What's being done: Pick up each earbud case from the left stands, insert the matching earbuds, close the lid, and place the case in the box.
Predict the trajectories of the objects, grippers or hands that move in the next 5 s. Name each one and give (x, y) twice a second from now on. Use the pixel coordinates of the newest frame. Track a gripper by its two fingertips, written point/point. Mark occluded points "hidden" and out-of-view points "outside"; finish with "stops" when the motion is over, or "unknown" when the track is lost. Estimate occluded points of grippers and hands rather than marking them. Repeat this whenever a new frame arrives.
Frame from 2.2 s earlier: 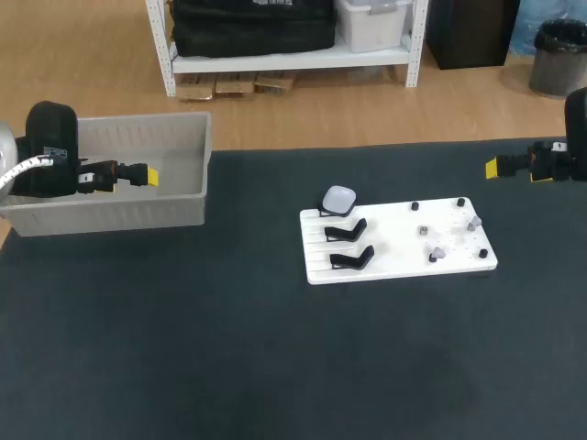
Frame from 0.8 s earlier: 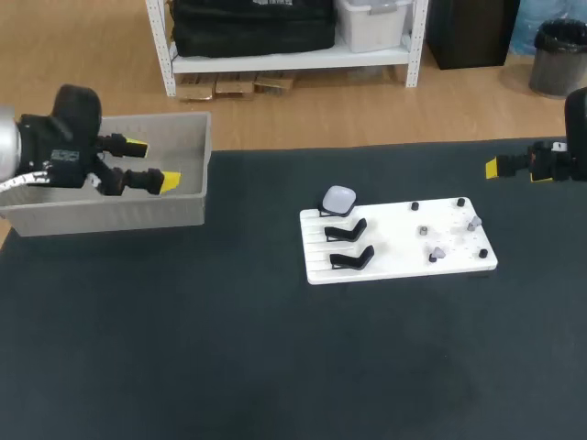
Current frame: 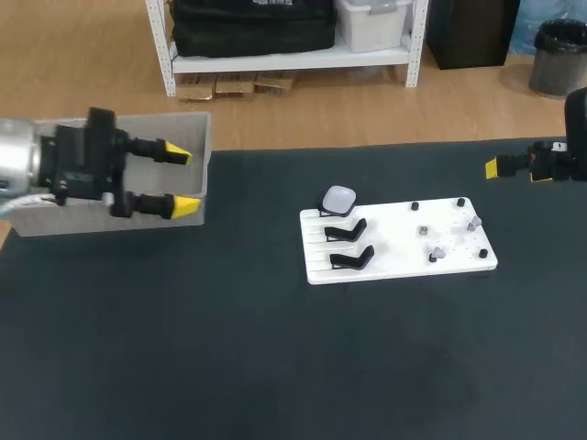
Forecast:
robot's left gripper: (189, 159)/(196, 201) (239, 168)/(250, 208) (244, 168)/(255, 208) (272, 174)/(282, 212) (282, 171)/(291, 208) (301, 181)/(311, 214) (309, 179)/(318, 211) (325, 180)/(334, 211) (331, 186)/(339, 215) (334, 193)/(340, 212) (337, 199)/(339, 206)

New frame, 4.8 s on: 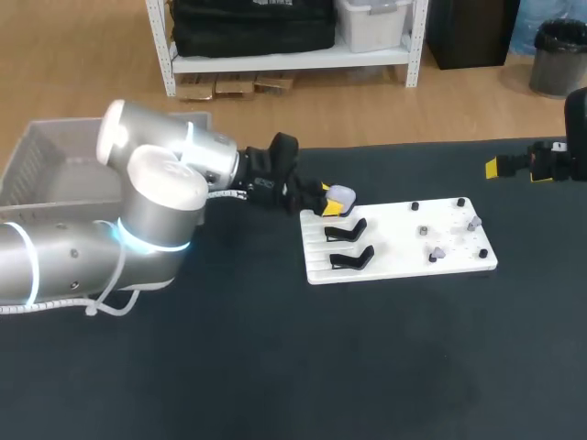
lavender earbud case: (339, 200) (336, 186) (346, 172) (370, 172) (375, 176) (372, 177) (361, 171) (363, 158) (366, 153) stops
robot's left gripper: (337, 198)/(340, 208) (335, 189)/(338, 197) (343, 171)/(346, 179) (369, 172)/(370, 182) (376, 175)/(377, 185) (372, 181)/(373, 191) (359, 173)/(359, 183) (364, 156)/(365, 166) stops
robot's right gripper: (491, 173)/(533, 176) (491, 173)/(533, 176) (456, 186)/(497, 184) (402, 191)/(442, 187) (387, 189)/(425, 185) (391, 177)/(429, 174) (430, 188)/(469, 171) (438, 194)/(481, 172) (461, 216)/(510, 200) (460, 233)/(504, 215) (469, 232)/(499, 219)

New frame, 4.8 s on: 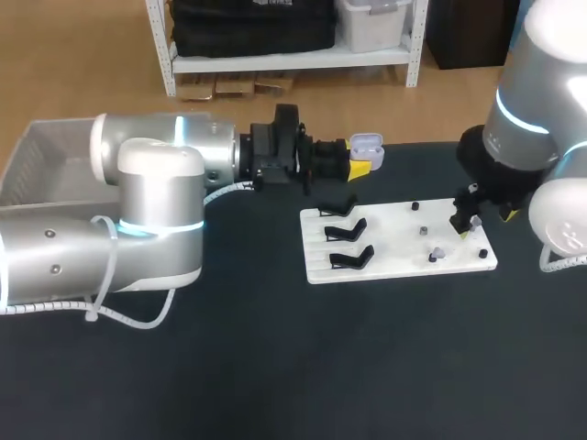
lavender earbud: (474, 223) (474, 223) (474, 223) hidden hidden hidden (472, 169) (461, 160) (412, 144) (382, 144) (374, 145)
robot's right gripper: (464, 235)/(504, 217) (471, 231)/(494, 222) (472, 229)/(490, 223) (474, 232)/(487, 227) (476, 227)/(484, 224) (479, 204)/(488, 202) (478, 183)/(489, 182) (455, 163)/(466, 165) (411, 146)/(421, 151) (380, 148)/(390, 152) (369, 148)/(378, 152)

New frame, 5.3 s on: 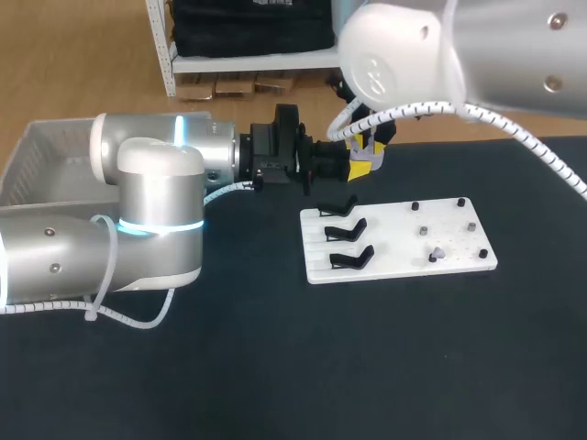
robot's right gripper: (370, 149)/(379, 152) (371, 149)/(380, 153) (371, 154)/(380, 157) (352, 143)/(385, 156) (378, 147)/(437, 170) (407, 161)/(467, 189) (416, 197)/(477, 217) (417, 201)/(477, 224) (423, 238)/(479, 262) (415, 248)/(469, 268) (422, 253)/(451, 264)

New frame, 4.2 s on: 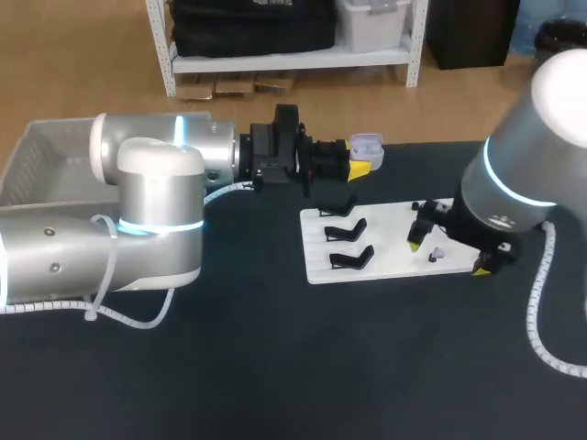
lavender earbud: (437, 253) (437, 253) (437, 253) (437, 253) (437, 252) (437, 252) (433, 243) (413, 203) (394, 164) (380, 152) (368, 147)
robot's right gripper: (420, 249)/(476, 270) (416, 248)/(461, 265) (423, 254)/(449, 264) (428, 255)/(452, 265) (430, 258)/(448, 265) (434, 259)/(444, 263) (432, 249)/(442, 252) (408, 201)/(418, 201) (386, 160)/(396, 158) (384, 148)/(393, 146) (362, 146)/(371, 143)

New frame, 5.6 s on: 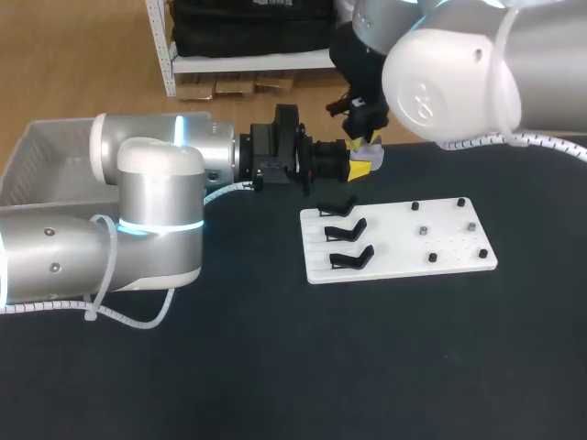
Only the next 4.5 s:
lavender earbud case: (366, 153) (366, 153) (366, 155) (366, 154) (366, 153) (366, 153) (366, 153) (367, 157) (353, 157) (311, 144)
robot's left gripper: (367, 155)/(369, 165) (367, 155)/(369, 165) (366, 155)/(369, 165) (366, 156)/(368, 165) (366, 155)/(369, 165) (367, 155)/(369, 165) (367, 155)/(369, 165) (367, 155)/(369, 165) (359, 159)/(362, 168) (321, 146)/(324, 156)
robot's right gripper: (359, 144)/(367, 140) (362, 149)/(370, 145) (361, 155)/(369, 151) (359, 154)/(367, 149) (352, 156)/(369, 146) (348, 148)/(367, 138) (358, 125)/(377, 118) (359, 142)/(378, 136) (372, 144)/(396, 142) (381, 163)/(426, 163)

